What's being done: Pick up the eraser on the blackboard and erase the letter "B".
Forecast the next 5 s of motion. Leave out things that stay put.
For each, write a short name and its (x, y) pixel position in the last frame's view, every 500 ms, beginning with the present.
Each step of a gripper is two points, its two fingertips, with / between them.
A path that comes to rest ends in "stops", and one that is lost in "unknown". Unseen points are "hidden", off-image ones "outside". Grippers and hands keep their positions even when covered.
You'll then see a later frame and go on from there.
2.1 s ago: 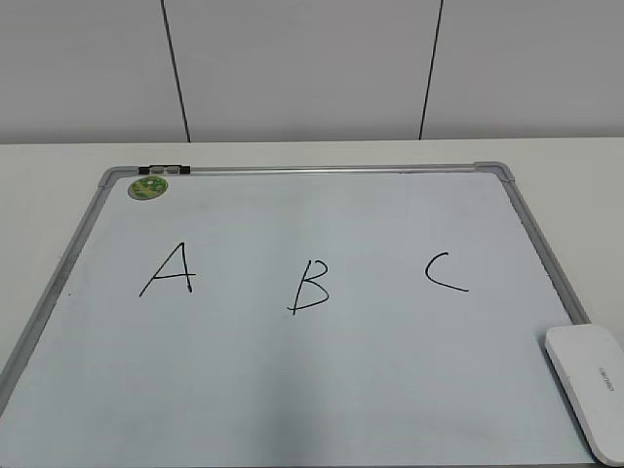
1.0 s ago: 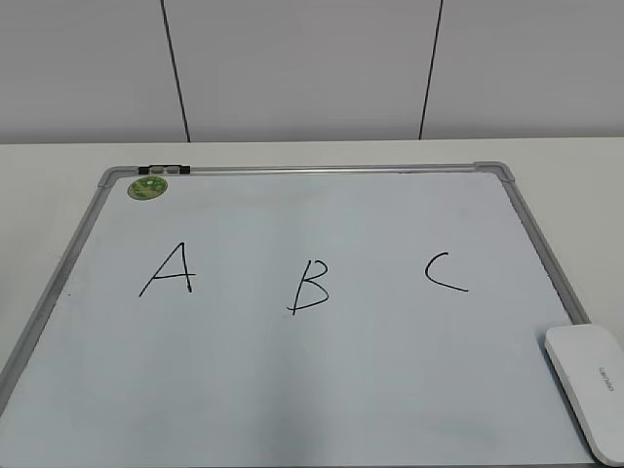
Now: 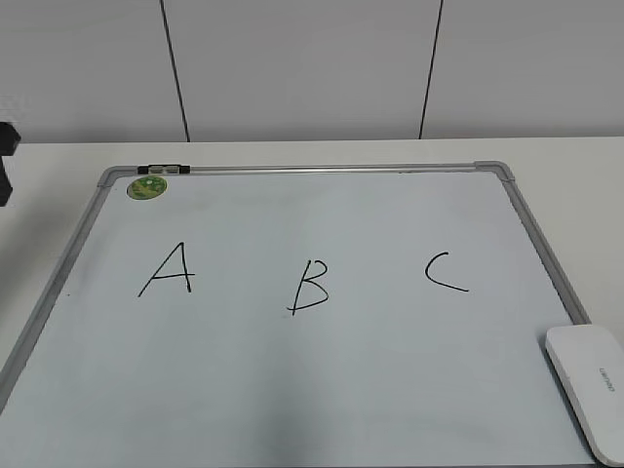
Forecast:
robot's left gripper: outside/(27, 191) (26, 227)/(65, 229) (42, 269)/(78, 271) (52, 265)/(86, 266) (48, 271)/(81, 271) (56, 279)/(84, 279) (72, 279)/(75, 279) stops

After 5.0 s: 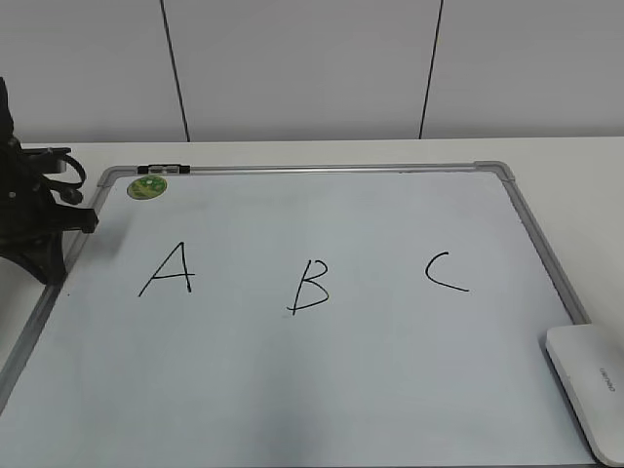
white eraser: (601, 393) (601, 393) (601, 393) (601, 393) (601, 393) (601, 393) (594, 360) (499, 292) (392, 264) (351, 274) (294, 309)
robot's right gripper: outside (614, 392)/outside (585, 391)/outside (572, 396)/outside (566, 403)/outside (573, 397)/outside (574, 380)/outside (464, 284)/(516, 275) (356, 257)/(397, 247) (333, 266)/(372, 255) (267, 302)/(309, 284)

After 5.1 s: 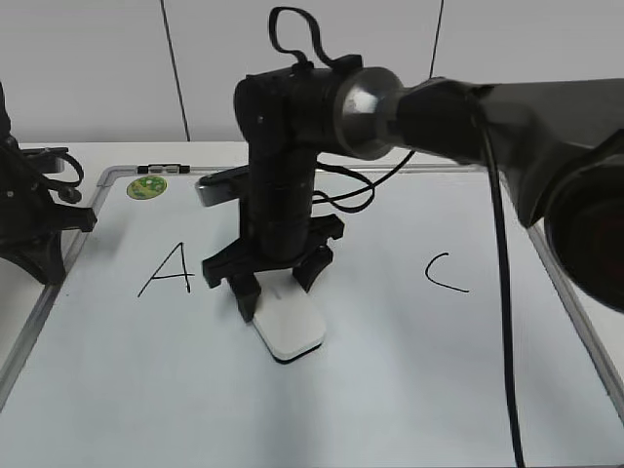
white eraser: (280, 317) (287, 312) (326, 281) (392, 244) (489, 227) (571, 277) (563, 294) (548, 275) (544, 260) (541, 270) (538, 279)
robot's right gripper: (247, 316)/(290, 296) (245, 318)/(288, 298) (301, 280)/(342, 267) (345, 225)/(386, 214) (459, 221)/(510, 209) (544, 286)/(602, 279) (534, 297)/(587, 296) (513, 269)/(563, 269) (512, 259)/(561, 259) (511, 271)/(560, 269) (504, 277)/(558, 274)

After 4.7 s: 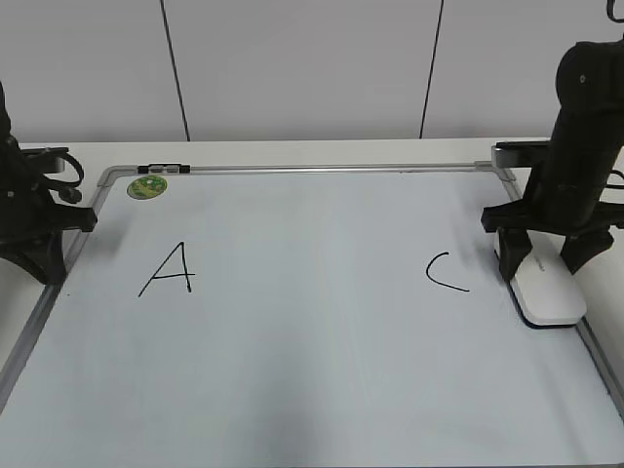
robot's left gripper: (78, 280)/(82, 280) (77, 280)/(85, 279) (35, 238)/(89, 235) outside/(44, 224) outside outside outside stops
robot's right gripper: (509, 278)/(557, 276) (503, 268)/(563, 265) (503, 249)/(558, 247) (540, 265)/(598, 267) (591, 269)/outside outside outside stops

